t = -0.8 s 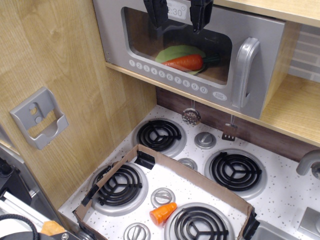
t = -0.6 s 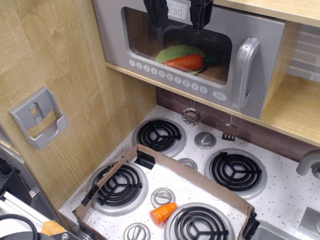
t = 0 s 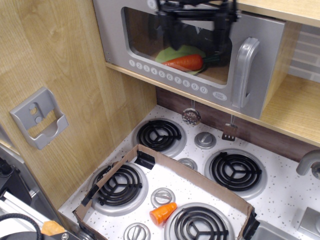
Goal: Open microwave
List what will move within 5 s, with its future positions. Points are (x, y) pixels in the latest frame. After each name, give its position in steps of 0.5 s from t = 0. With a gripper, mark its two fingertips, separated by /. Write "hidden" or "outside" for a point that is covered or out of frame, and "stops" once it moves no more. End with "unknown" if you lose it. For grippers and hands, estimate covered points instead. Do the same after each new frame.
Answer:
gray microwave door: (186, 52) (186, 52) (186, 52) (186, 52) (186, 52) (185, 53) (183, 55) (181, 57) stops
black robot gripper: (177, 48)/(219, 54) (204, 55)/(248, 61) (221, 61)/(266, 69) (221, 62)/(260, 70) (226, 62)/(252, 67) (225, 67)/(250, 73) (213, 75)/(248, 82) (201, 83)/(247, 92) (243, 105)/(295, 120) outside outside

